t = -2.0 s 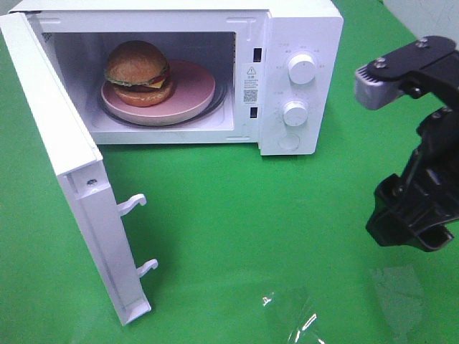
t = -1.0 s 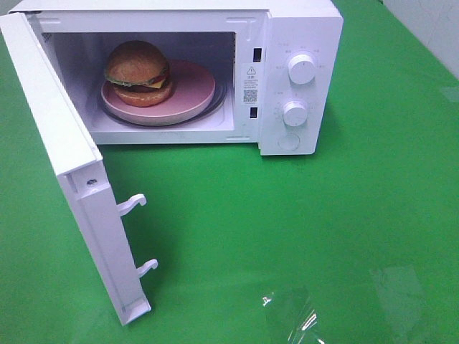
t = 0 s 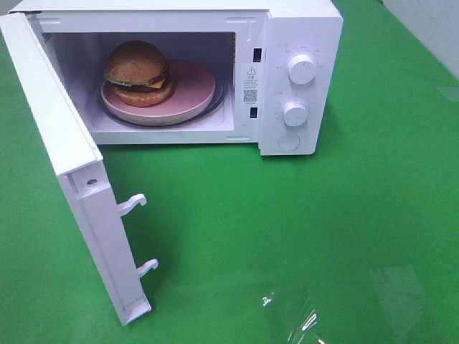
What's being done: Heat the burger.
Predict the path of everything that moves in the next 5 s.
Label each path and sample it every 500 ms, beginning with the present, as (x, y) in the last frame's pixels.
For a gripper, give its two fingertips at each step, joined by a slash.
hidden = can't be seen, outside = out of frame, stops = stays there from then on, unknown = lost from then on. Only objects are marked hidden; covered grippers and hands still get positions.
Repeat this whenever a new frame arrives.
white microwave door: (68, 158) (68, 158) (68, 158) (68, 158) (68, 158) (68, 158) (68, 158) (68, 158) (68, 158) (97, 144) (124, 129)

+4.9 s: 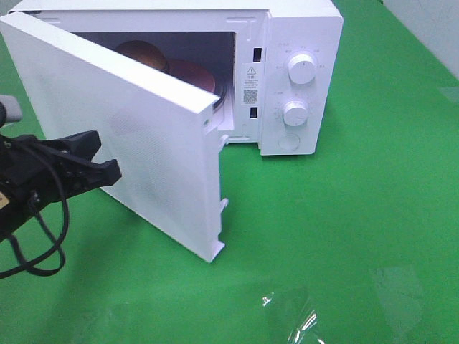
white microwave door: (120, 133) (136, 112) (148, 94) (147, 90) stops
left gripper: (89, 138)/(96, 141) (134, 99)/(143, 101) (175, 69)/(184, 70) (189, 70)/(198, 71) (195, 77)/(204, 79) (244, 108)/(254, 113) outside outside outside outside outside

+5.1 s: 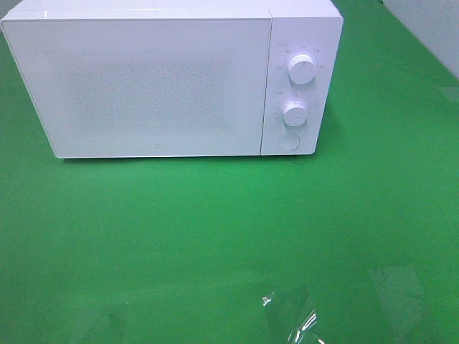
right gripper: outside outside outside outside outside (445, 100)/(458, 93) (407, 97)/(442, 91) (368, 116)/(416, 116) (322, 124)/(375, 125) (300, 114)/(351, 116) (275, 119)/(326, 120)

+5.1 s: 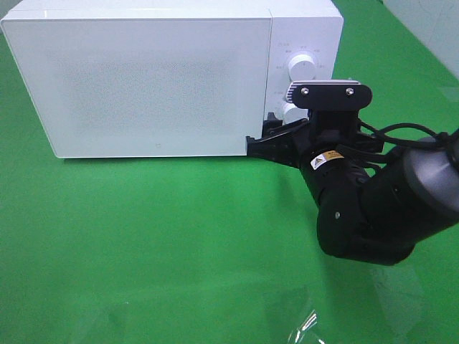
right gripper: (269, 120)/(321, 122) (267, 114)/(317, 115) (270, 113)/(314, 114) (280, 112)/(307, 116) (286, 108)/(301, 121) (291, 104)/(296, 126) (293, 104)/(294, 126) (295, 103)/(293, 126) (285, 106)/(289, 128) (275, 108)/(284, 129) (273, 112)/(286, 130)

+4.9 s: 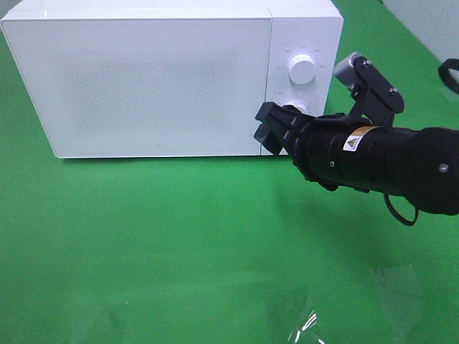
right gripper: (268, 110)/(281, 130) (294, 117)/(306, 128) (363, 171)/(373, 186) outside outside outside outside outside outside outside (421, 79)/(450, 75)

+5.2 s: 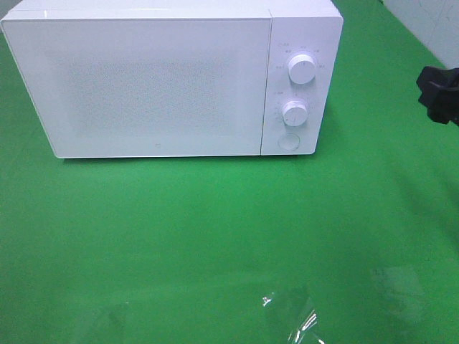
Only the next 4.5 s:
right gripper: (421, 79)/(450, 75) (375, 125)/(426, 126) (329, 152)/(381, 153) (317, 144)/(352, 160) (317, 143)/(326, 171) (313, 161)/(317, 173) (310, 173)/(314, 183) (303, 184)/(306, 193) (304, 168)/(307, 176) (300, 159)/(303, 167)

